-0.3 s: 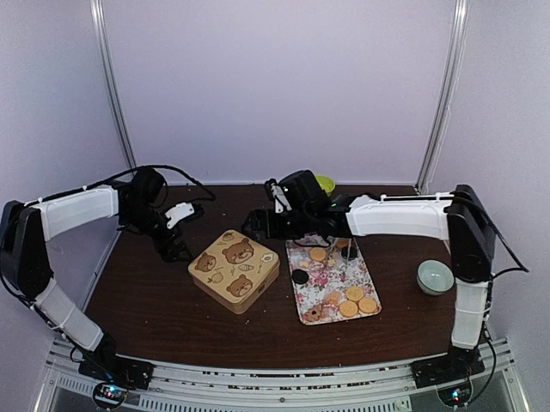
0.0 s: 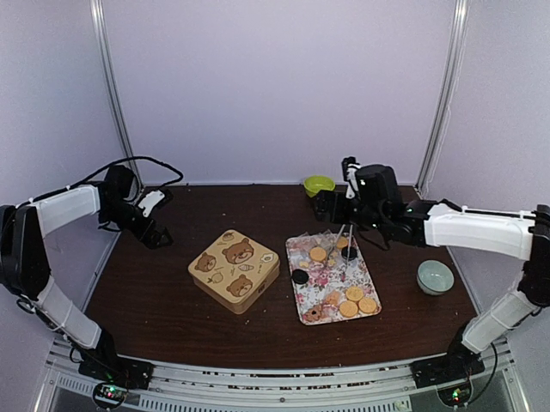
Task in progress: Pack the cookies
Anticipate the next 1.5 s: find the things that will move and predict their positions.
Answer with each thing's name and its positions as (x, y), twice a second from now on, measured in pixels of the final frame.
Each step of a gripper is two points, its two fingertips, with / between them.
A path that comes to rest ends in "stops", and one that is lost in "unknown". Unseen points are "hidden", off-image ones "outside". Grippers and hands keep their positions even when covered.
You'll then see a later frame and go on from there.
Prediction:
robot's left gripper: (155, 227)/(172, 242) (131, 231)/(155, 240) (121, 212)/(147, 216) (116, 220)/(144, 223)
robot's right gripper: (311, 201)/(342, 203) (409, 210)/(442, 216) (430, 221)/(461, 230) (426, 214)/(456, 222)

